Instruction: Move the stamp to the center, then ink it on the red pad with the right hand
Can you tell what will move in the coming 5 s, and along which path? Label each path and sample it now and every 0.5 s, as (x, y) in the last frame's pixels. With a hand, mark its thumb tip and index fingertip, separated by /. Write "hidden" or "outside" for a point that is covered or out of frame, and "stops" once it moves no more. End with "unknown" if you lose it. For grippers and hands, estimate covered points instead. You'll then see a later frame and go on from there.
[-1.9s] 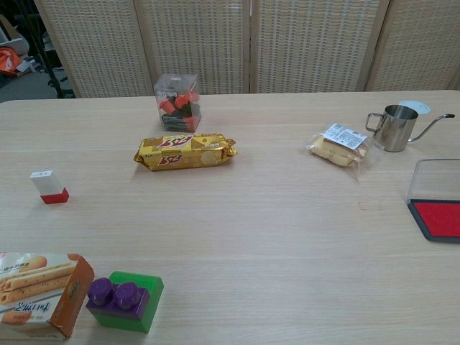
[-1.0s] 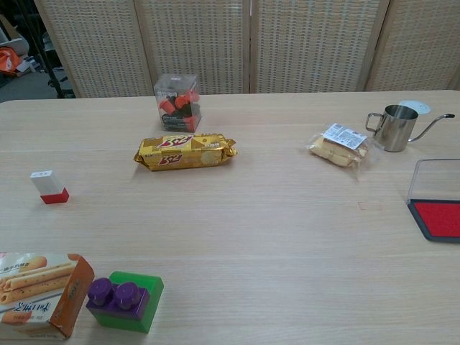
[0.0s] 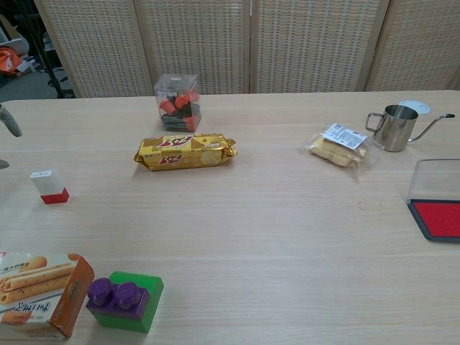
white and red stamp: (50, 187) (50, 187) (51, 185) (75, 169) (166, 139) (234, 165) (251, 182) (254, 182) stops
left robot hand: (7, 165)/(19, 134) (31, 179)/(36, 157) (46, 185)/(48, 169) (69, 167)/(71, 153) (159, 136)/(163, 120) (230, 163)/(233, 148) (249, 181)/(253, 163) (255, 178)/(262, 143) (200, 120)/(217, 52) outside outside

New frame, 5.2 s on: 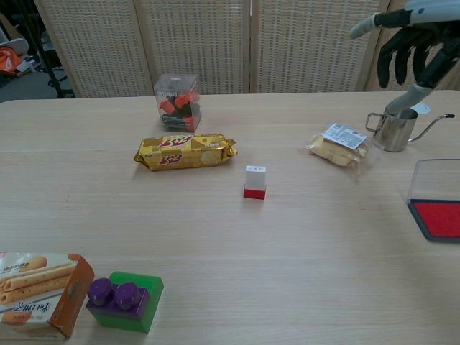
white and red stamp: (255, 183) (255, 183) (255, 183) (255, 183) (255, 183) (255, 182) (255, 181) (296, 153) (368, 148) (423, 183) (448, 198)
right robot hand: (388, 110)/(352, 35) (300, 135)/(287, 101) (282, 161)/(277, 136) (272, 170)/(269, 149) (264, 178)/(261, 159) (260, 181)/(258, 164) (260, 179)/(259, 165) (304, 148)/(302, 135) (381, 141)/(376, 127) (437, 177)/(431, 163) (459, 193)/(455, 179)

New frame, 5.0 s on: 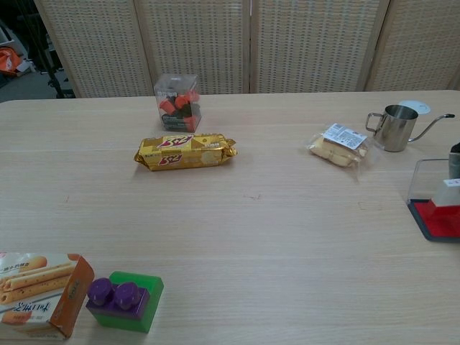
white and red stamp: (447, 198) (454, 201) (455, 208) (449, 191) (421, 172) (388, 186) (377, 204) (377, 208) stops
right robot hand: (459, 193)/(455, 179) outside outside outside (437, 167)/(432, 153) (402, 182)/(397, 168) (390, 200)/(385, 187) (389, 206)/(384, 191) (390, 210)/(383, 193) (390, 210)/(379, 190) outside

